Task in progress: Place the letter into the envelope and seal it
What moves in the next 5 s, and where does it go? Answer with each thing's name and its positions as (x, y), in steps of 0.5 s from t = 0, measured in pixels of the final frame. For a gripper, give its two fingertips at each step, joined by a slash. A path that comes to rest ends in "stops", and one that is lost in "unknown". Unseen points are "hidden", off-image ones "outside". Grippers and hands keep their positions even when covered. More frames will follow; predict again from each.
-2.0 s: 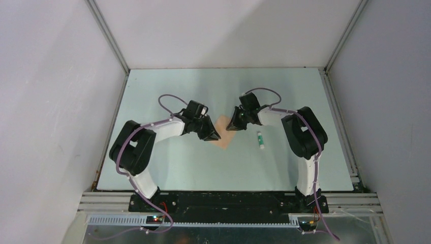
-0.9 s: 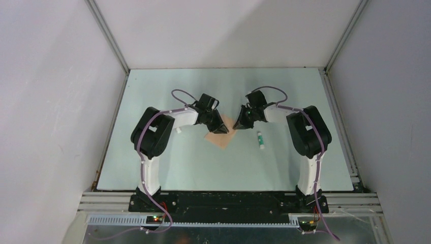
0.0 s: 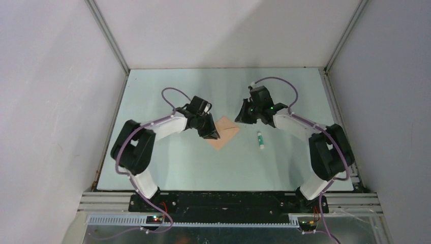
green and white glue stick: (261, 140) (261, 140) (261, 140) (260, 139) (257, 139) (242, 132) (231, 121) (233, 116) stops
robot's left gripper: (217, 138)/(219, 137) (203, 130)/(205, 129) (182, 133)/(190, 129) (179, 136)/(187, 131) (178, 136)/(186, 131) (193, 129)/(204, 123) (212, 127)/(218, 128) (222, 128)/(224, 133) (229, 126)/(229, 129) (218, 119)/(227, 122) (218, 125)/(229, 129)
robot's right gripper: (236, 121)/(236, 121) (251, 124)/(263, 125) (257, 139)/(269, 139) (257, 141)/(263, 141) (257, 140)/(259, 140) (239, 130)/(241, 130) (229, 120)/(230, 120) (231, 114)/(232, 114) (230, 113)/(231, 113) (235, 113)/(236, 114) (235, 118)/(237, 119)

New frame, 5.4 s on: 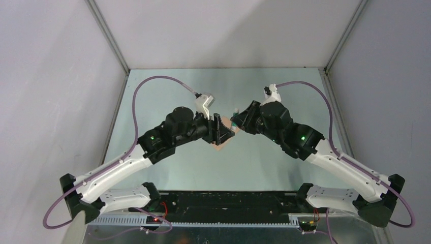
robot's left gripper: (225, 128)/(234, 133) (230, 127)/(237, 130) (230, 128)/(236, 131) (231, 129)/(235, 131) (232, 130)/(234, 130) (232, 128)/(234, 128) (233, 126)/(234, 127) (234, 124)/(234, 125) (236, 127)/(234, 128) (226, 117)/(228, 123) (217, 122)/(229, 128)
robot's right gripper: (233, 119)/(236, 119) (232, 119)/(234, 120) (232, 119)/(234, 120) (231, 119)/(234, 119) (231, 119)/(234, 119) (231, 117)/(233, 117) (230, 114)/(231, 113) (231, 114)/(230, 112) (235, 116)/(233, 114) (233, 110)/(234, 110) (234, 116)/(236, 116)

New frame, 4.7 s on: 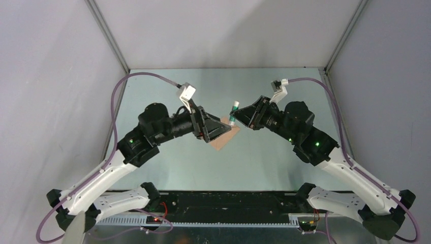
green and white glue stick: (234, 113) (236, 117) (232, 118) (231, 118) (229, 119) (229, 118) (228, 117) (229, 125) (230, 126) (231, 116) (230, 116)
robot's left gripper: (220, 119)/(230, 126) (220, 124)/(231, 131) (226, 127)/(234, 132) (230, 129)/(233, 131) (230, 129)/(234, 131) (231, 129)/(233, 130) (235, 128)/(236, 129) (236, 137)/(235, 139) (236, 135)/(232, 141) (226, 121)/(232, 130) (222, 122)/(229, 128)
robot's right gripper: (232, 112)/(234, 112) (234, 116)/(235, 116) (230, 117)/(232, 118) (229, 117)/(231, 118) (227, 118)/(229, 119) (227, 118)/(229, 118) (225, 117)/(226, 115) (227, 126)/(226, 124) (230, 125)/(229, 123) (229, 115)/(230, 115) (229, 115)/(231, 115)

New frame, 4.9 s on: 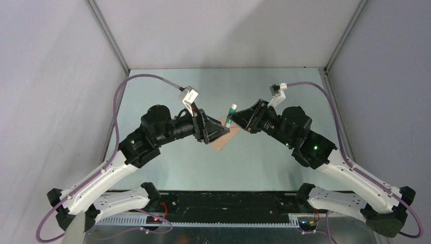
green and white glue stick: (230, 116) (229, 115) (228, 115) (228, 115) (228, 114) (228, 114) (228, 113) (229, 113) (228, 115) (238, 119) (249, 122)
robot's left gripper: (222, 123)/(229, 129) (225, 124)/(231, 128) (227, 125)/(229, 126) (227, 124)/(231, 126) (229, 124)/(230, 124) (229, 123)/(230, 123) (229, 123)/(229, 123) (230, 123)/(230, 123) (229, 125)/(229, 126) (231, 125)/(226, 133) (188, 116)/(198, 112)
robot's right gripper: (229, 115)/(231, 115) (228, 115)/(230, 115) (227, 115)/(229, 115) (226, 115)/(228, 115) (224, 115)/(230, 116) (221, 115)/(227, 116) (224, 113)/(225, 113) (224, 112)/(224, 112) (222, 114)/(221, 113) (223, 120)/(222, 119) (244, 120)/(246, 119)

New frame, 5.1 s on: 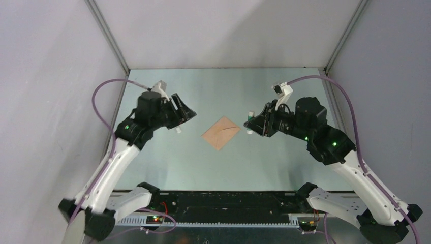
green and white glue stick: (251, 123) (251, 126) (252, 129) (252, 130) (249, 132) (243, 136) (233, 138) (221, 139) (217, 136) stops
small white glue cap: (178, 130) (178, 130) (178, 130) (178, 130) (181, 125) (188, 112) (199, 110) (211, 110) (217, 115) stops
robot's left gripper: (184, 118)/(195, 113) (168, 136)/(179, 132) (173, 130)/(182, 127) (174, 132)/(181, 129) (175, 131)/(180, 129) (182, 124)/(184, 123) (205, 96)/(206, 96) (216, 108)/(216, 109) (219, 113)/(219, 114) stops
robot's right gripper: (246, 122)/(248, 121) (250, 130)/(252, 129) (250, 131)/(252, 130) (248, 131)/(250, 130) (247, 130)/(249, 129) (241, 135)/(243, 134) (224, 141)/(225, 140) (214, 142)/(215, 140) (211, 136)/(211, 134) (211, 133)/(212, 131) (211, 133)/(212, 131)

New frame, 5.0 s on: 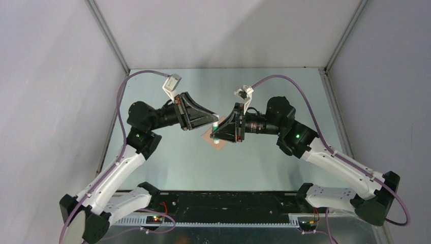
robot's right gripper: (211, 133)/(212, 131) (212, 132)/(213, 130) (212, 133)/(213, 131) (212, 133)/(213, 131) (215, 133)/(215, 131) (215, 132)/(216, 130) (214, 132)/(215, 130) (213, 133)/(214, 131) (213, 132)/(214, 130) (213, 132)/(214, 130) (220, 130)/(221, 128)

